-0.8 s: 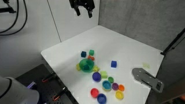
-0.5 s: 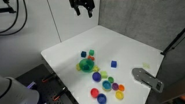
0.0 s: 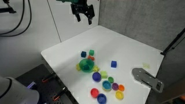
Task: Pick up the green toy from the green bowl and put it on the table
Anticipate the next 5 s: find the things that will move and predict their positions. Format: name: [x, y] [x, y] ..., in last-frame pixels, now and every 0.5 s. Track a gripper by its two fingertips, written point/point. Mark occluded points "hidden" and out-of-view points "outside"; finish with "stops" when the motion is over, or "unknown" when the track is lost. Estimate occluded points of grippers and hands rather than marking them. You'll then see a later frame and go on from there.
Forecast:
dark green toy: [86, 67] [86, 67] [86, 67] [86, 67] [86, 67] [86, 67] [86, 67] [86, 67] [87, 63] [89, 59] [94, 61]
gripper: [90, 25]/[80, 22] [90, 36]/[82, 32] [91, 48]/[83, 43] [90, 59]/[83, 54] [88, 67]/[81, 62] [89, 68]/[83, 63] [89, 68]/[83, 64] [87, 66]/[85, 65] [86, 62]/[85, 61] [90, 56]/[89, 55] [98, 55]/[96, 54]

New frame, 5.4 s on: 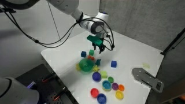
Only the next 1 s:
dark green toy: [98, 62] [99, 60] [100, 59]
gripper: [100, 53]/[95, 50] [98, 47]/[91, 43] [94, 42]/[86, 38]

